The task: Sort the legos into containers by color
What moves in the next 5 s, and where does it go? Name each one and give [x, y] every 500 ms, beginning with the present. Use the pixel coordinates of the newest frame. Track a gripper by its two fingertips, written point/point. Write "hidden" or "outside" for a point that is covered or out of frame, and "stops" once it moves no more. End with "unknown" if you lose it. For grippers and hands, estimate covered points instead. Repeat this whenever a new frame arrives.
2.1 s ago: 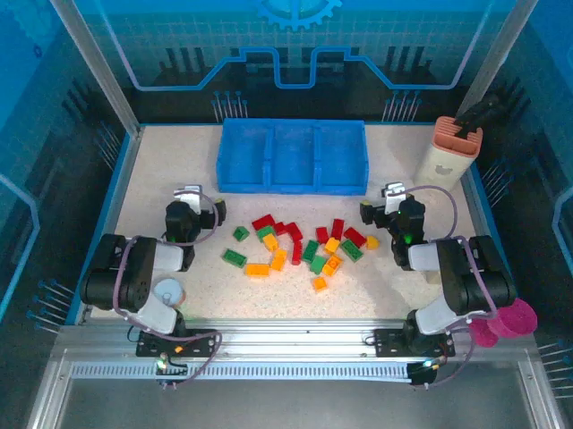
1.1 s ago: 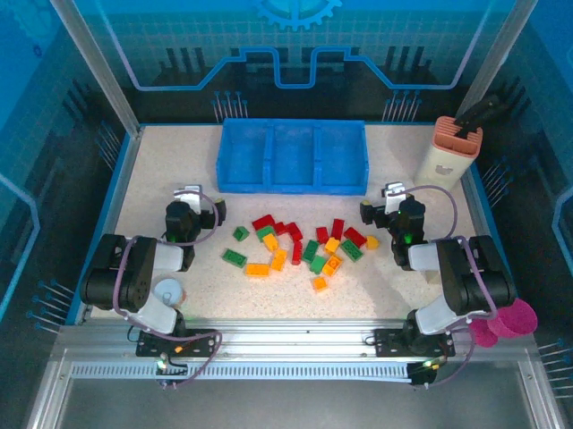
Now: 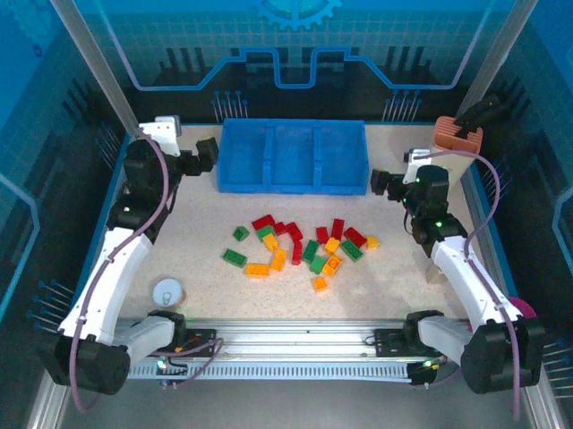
small yellow lego brick: [372, 242] [372, 242] [372, 242] [374, 241] [378, 236] hidden [338, 166] [330, 173] stops
long red lego brick: [355, 237] [355, 237] [355, 237] [355, 235] [355, 235] [355, 235] [355, 235] [355, 235] [355, 235] [355, 233] [342, 205]
robot's left gripper: [173, 138]/[209, 138] [188, 166]/[221, 167] [188, 167]/[222, 168] [189, 167]/[222, 169] stops
robot's right gripper: [379, 171]/[412, 172] [361, 229]/[388, 234] [366, 240]/[384, 242] [370, 239]/[381, 240] [374, 224]/[382, 224] [353, 167]/[361, 167] [335, 162]/[343, 161] [334, 162]/[346, 160] [354, 219]/[370, 217] [349, 234]/[366, 231] [355, 232]/[361, 231]

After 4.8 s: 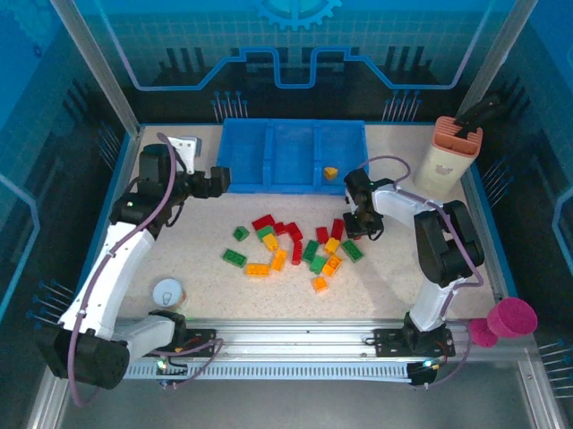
long red lego brick: [354, 230] [324, 168] hidden hidden [292, 173] stops
robot's left gripper: [191, 169]/[225, 172] [188, 170]/[222, 173] [193, 164]/[226, 168] [197, 169]/[229, 173] [194, 199]/[220, 192] [211, 268]/[232, 250] [220, 271]/[237, 253] [222, 272]/[229, 265] [228, 190]/[237, 186] [233, 156]/[242, 153] [235, 162]/[243, 160]
robot's right gripper: [353, 235]/[361, 234] [339, 180]/[345, 179] [290, 157]/[295, 154] [289, 174]/[296, 170] [284, 166]/[295, 159] [295, 176]/[308, 167] [300, 183]/[314, 174] [303, 185]/[317, 175] [319, 197]/[335, 188] [335, 218]/[352, 212] [343, 235]/[362, 229]

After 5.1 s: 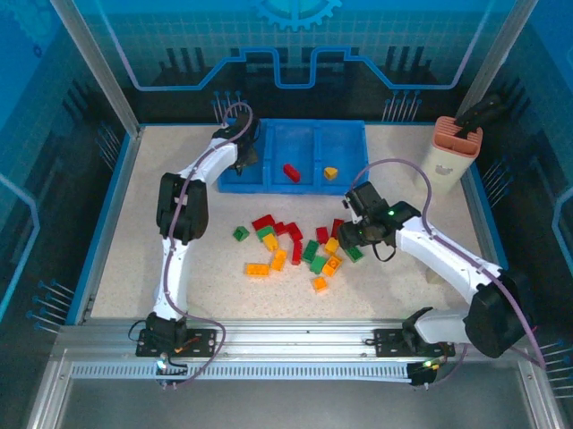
long red lego brick: [338, 229] [338, 229] hidden [340, 230] [343, 223] hidden hidden hidden [303, 173] stops
robot's left gripper: [234, 162]/[244, 160] [230, 158]/[244, 154] [218, 146]/[235, 142] [207, 148]/[228, 144] [201, 204]/[221, 201] [212, 240]/[230, 232] [219, 243]/[237, 232] [225, 244]/[243, 233] [228, 246]/[245, 234] [227, 245]/[244, 236] [228, 233]/[247, 227]
robot's right gripper: [345, 237]/[364, 232] [346, 243]/[365, 239] [334, 234]/[353, 234] [333, 230]/[348, 232] [337, 225]/[346, 225] [300, 146]/[309, 143] [292, 168]/[300, 165] [288, 170]/[300, 164] [280, 151]/[293, 144] [299, 168]/[315, 160] [305, 187]/[321, 179]

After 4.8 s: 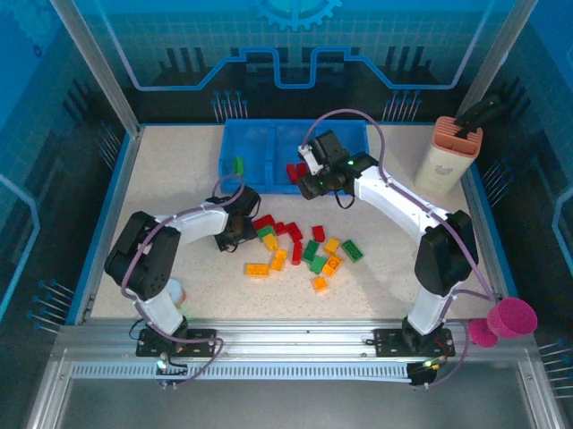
long orange-yellow lego brick: [332, 265] [332, 265] [332, 265] [332, 265] [332, 265] [332, 265] [332, 265] [332, 265] [330, 264] [335, 223] [339, 183]
robot's left gripper: [227, 242]/[246, 235] [229, 228]/[248, 224] [235, 228]/[245, 225] [228, 213]/[238, 210] [232, 160]/[241, 157] [240, 148]/[251, 147] [239, 148]/[255, 146] [224, 115]/[244, 113] [207, 121]/[230, 120] [193, 151]/[217, 149] [188, 185]/[220, 188]
robot's right gripper: [305, 188]/[321, 179] [305, 187]/[321, 179] [306, 187]/[322, 179] [323, 207]/[341, 199] [334, 252]/[352, 251] [332, 257]/[348, 264] [330, 258]/[347, 268] [328, 258]/[345, 269] [324, 257]/[334, 262] [326, 241]/[336, 242] [339, 168]/[350, 167]

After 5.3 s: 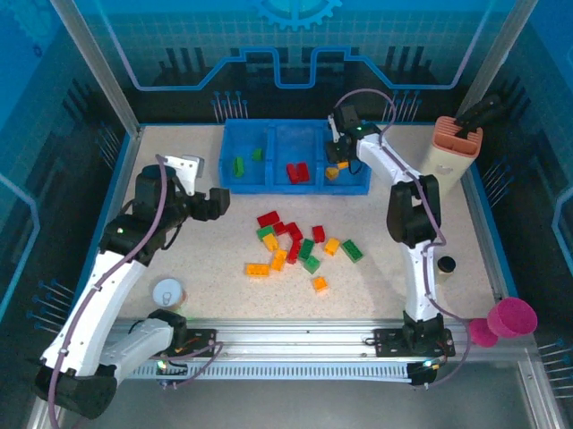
long orange-yellow lego brick: [341, 159] [341, 156] [332, 159] stops
small yellow lego brick: [331, 246] [331, 246] [331, 246] hidden hidden hidden hidden hidden hidden [344, 160] hidden
robot's left gripper: [193, 186]/[224, 192] [196, 186]/[226, 192] [198, 186]/[229, 193] [196, 185]/[228, 194] [200, 187]/[231, 197] [204, 189]/[234, 198] [204, 188]/[235, 197] stops
robot's right gripper: [333, 156]/[342, 154] [339, 150]/[349, 148] [336, 159]/[353, 153] [321, 216]/[335, 201] [325, 257]/[339, 241] [326, 255]/[339, 238] [330, 251]/[336, 242] [344, 195]/[354, 189] [341, 158]/[351, 154] stops

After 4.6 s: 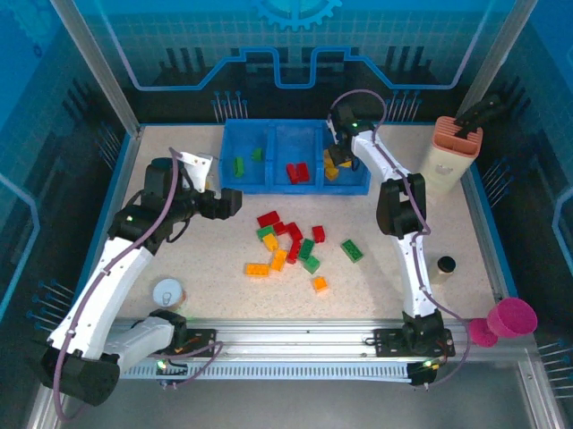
small orange-yellow lego brick: [320, 284] [320, 284] [320, 284] [320, 284] [317, 286] hidden hidden hidden [346, 181] stops
small green lego brick: [312, 265] [312, 265] [312, 265] hidden hidden [319, 252] [326, 247] stops
robot's right gripper: [338, 159]/[351, 154] [339, 162]/[353, 158] [322, 262]/[341, 254] [309, 288]/[331, 280] [312, 293]/[327, 287] [324, 276]/[332, 272] [336, 184]/[344, 182] [341, 178]/[351, 176] [337, 179]/[349, 176] [299, 200]/[313, 192] [270, 248]/[284, 241]

